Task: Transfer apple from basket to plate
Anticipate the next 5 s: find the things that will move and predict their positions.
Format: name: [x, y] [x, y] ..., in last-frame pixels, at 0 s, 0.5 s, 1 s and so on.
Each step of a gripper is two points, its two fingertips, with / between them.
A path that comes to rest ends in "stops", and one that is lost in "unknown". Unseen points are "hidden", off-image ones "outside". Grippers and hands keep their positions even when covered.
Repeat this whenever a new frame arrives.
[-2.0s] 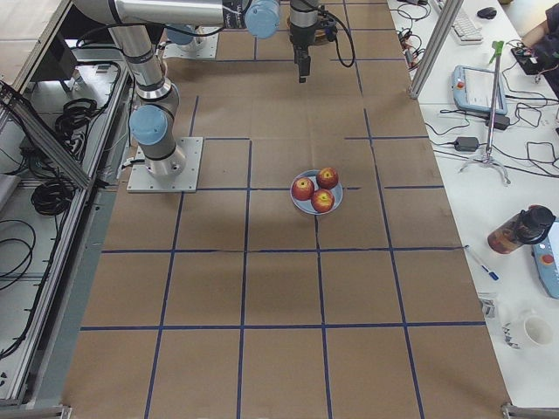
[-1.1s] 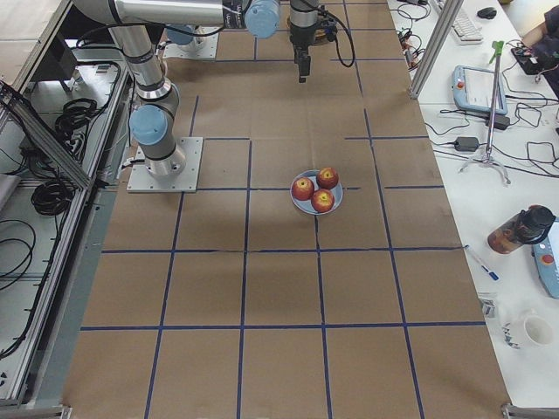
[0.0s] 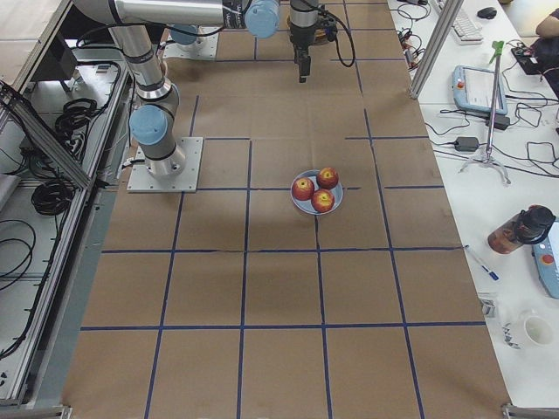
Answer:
red-yellow apple: hidden hidden hidden hidden hidden hidden hidden [302, 73] [306, 80] [309, 87] [308, 89]
robot's left gripper: outside outside/[307, 1] [308, 9]/[308, 18] [308, 15]/[308, 24] [308, 22]/[307, 30] [308, 24]/[307, 30] [306, 22]/[306, 28] [300, 55]/[300, 62] [310, 80]/[308, 87] [309, 86]/[307, 94] [312, 80]/[308, 92]

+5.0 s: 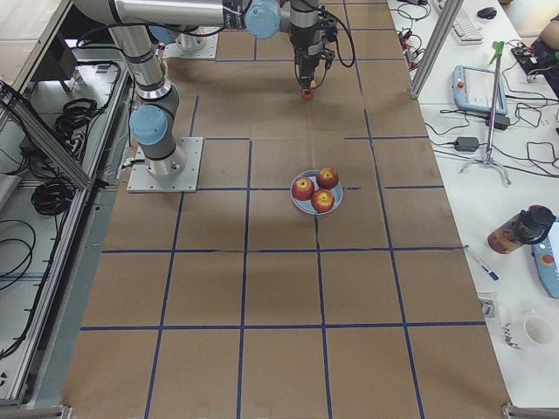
red-yellow apple: [308, 89] [308, 89] [308, 89] [308, 89] [308, 89] [308, 89] [310, 88] [313, 88] [320, 98] [321, 128] [318, 161]
robot's left gripper: [312, 81]/[308, 93] [317, 46]/[316, 58] [302, 4]/[303, 15] outside outside outside stops
robot's right gripper: [298, 65]/[302, 83] [298, 65]/[302, 83] [304, 63]/[306, 80] [312, 61]/[313, 76] [311, 71]/[313, 86] [309, 84]/[310, 98] [309, 88]/[310, 100] [315, 82]/[315, 91] [324, 85]/[326, 95] [321, 129]/[325, 141] [318, 165]/[323, 178]

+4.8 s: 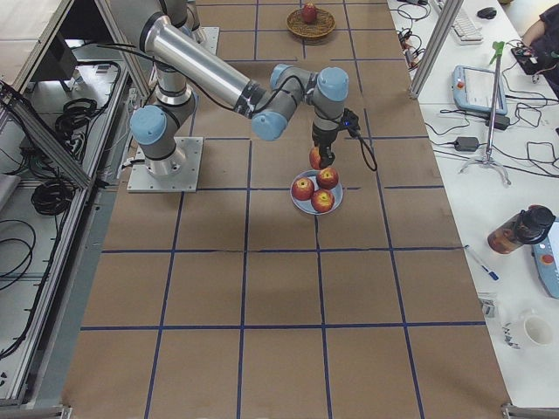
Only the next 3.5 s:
red-yellow apple: [318, 158] [318, 166] [319, 174] stops
robot's right gripper: [318, 156]/[322, 169] [319, 173]/[325, 185] [319, 174]/[325, 188] [319, 167]/[328, 187] [315, 139]/[324, 159] [299, 94]/[304, 113] [292, 73]/[294, 91] [296, 66]/[298, 84]

